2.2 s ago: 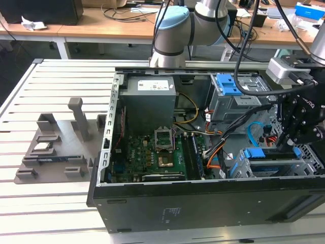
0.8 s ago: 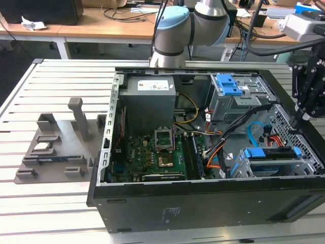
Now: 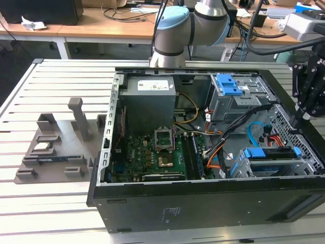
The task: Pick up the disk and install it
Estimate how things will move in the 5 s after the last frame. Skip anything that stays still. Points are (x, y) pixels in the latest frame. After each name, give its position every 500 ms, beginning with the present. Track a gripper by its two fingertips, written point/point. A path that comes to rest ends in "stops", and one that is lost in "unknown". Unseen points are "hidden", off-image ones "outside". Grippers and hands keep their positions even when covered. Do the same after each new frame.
blue SATA cable: (257, 132) (257, 132) (257, 132) (257, 132) (257, 132) (257, 131) (257, 132) (259, 133) (260, 134) (261, 135) (263, 136)
gripper: (292, 127)/(293, 127) (292, 127)/(293, 128) (289, 123)/(296, 131) (282, 121)/(288, 128) (261, 124)/(265, 131) (259, 125)/(264, 132) (261, 127)/(262, 129) (261, 128)/(263, 130) (263, 136)/(265, 138) (266, 142)/(268, 144) (269, 146)/(271, 148)

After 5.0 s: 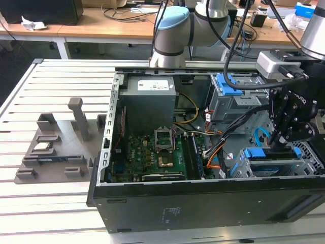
gripper: (269, 146)/(271, 148) (270, 145)/(271, 148) (269, 145)/(271, 147) (268, 146)/(270, 149) (268, 149)/(270, 151) (268, 149)/(270, 151) (268, 146)/(271, 151) (272, 140)/(276, 145) (278, 136)/(278, 136) (284, 128)/(284, 128) (285, 125)/(285, 126)

